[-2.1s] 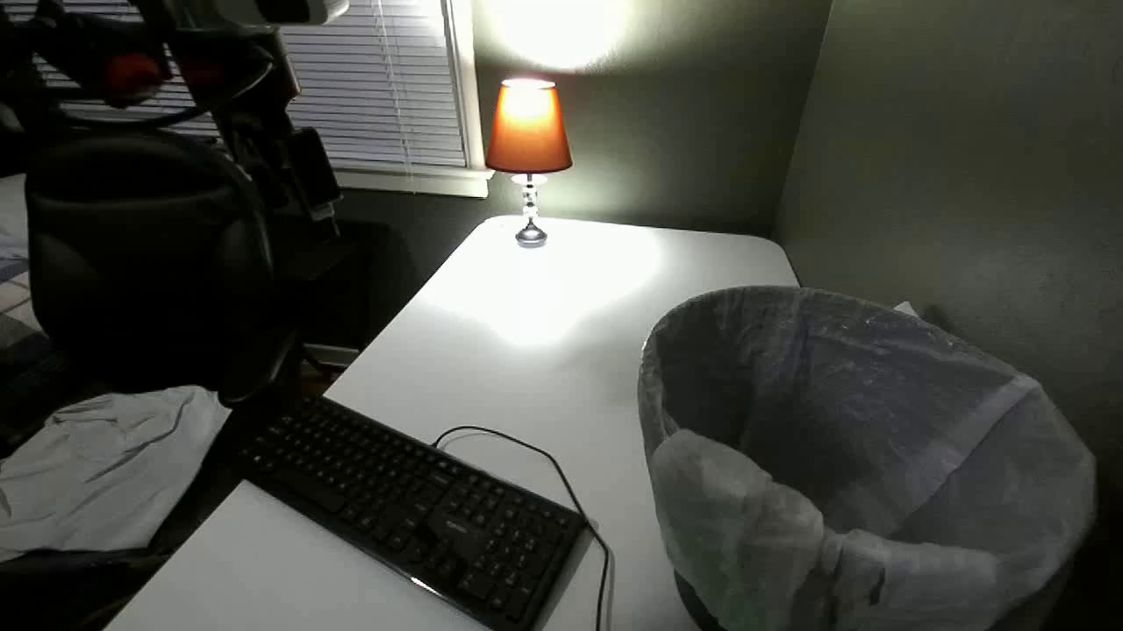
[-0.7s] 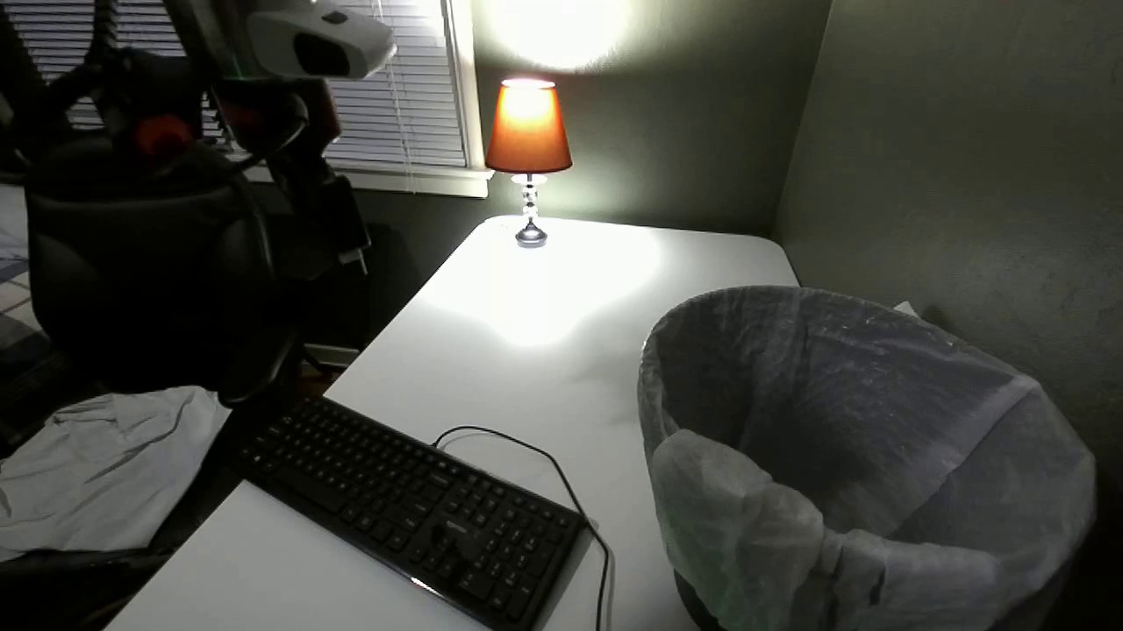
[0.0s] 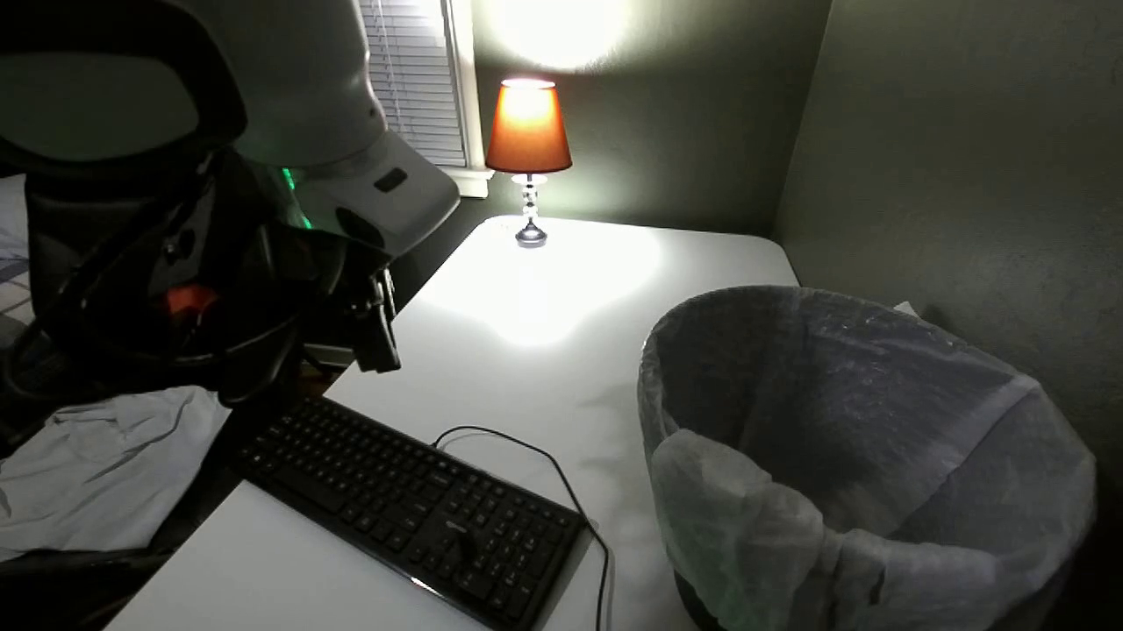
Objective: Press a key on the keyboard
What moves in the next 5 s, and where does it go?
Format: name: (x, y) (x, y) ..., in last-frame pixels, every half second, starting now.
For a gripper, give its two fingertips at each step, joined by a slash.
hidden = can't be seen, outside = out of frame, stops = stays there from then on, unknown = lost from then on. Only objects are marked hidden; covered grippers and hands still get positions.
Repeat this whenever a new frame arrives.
gripper: (391, 367)/(383, 299) (408, 426)/(414, 348) (415, 488)/(438, 402) (423, 518)/(440, 476) (448, 527)/(448, 526) (461, 555)/(461, 554) (470, 585)/(470, 584) (475, 591)/(475, 590) (478, 586)/(478, 585) (481, 592)/(481, 591) (487, 593)/(488, 592)

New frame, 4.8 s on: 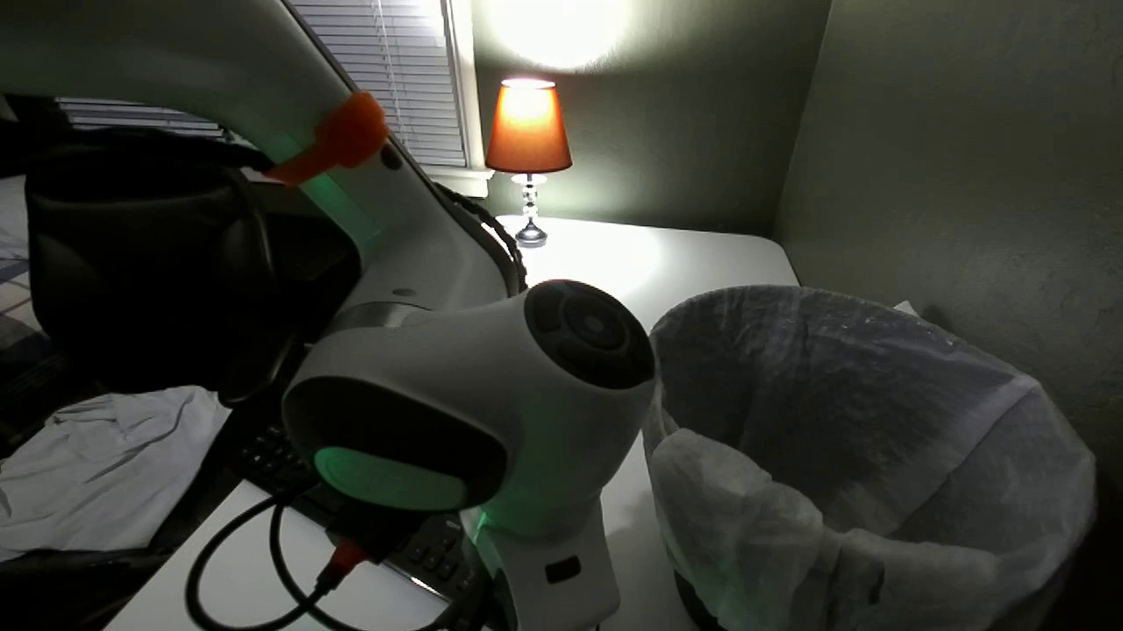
gripper: (484, 595)/(484, 594) (491, 588)/(492, 588) (491, 589)/(491, 589) (490, 590)/(491, 589) (491, 591)/(491, 591) (491, 591)/(491, 591) (491, 591)/(491, 590) (488, 581)/(489, 580) (484, 579)/(499, 547) (466, 577)/(500, 501) (466, 542)/(498, 467)

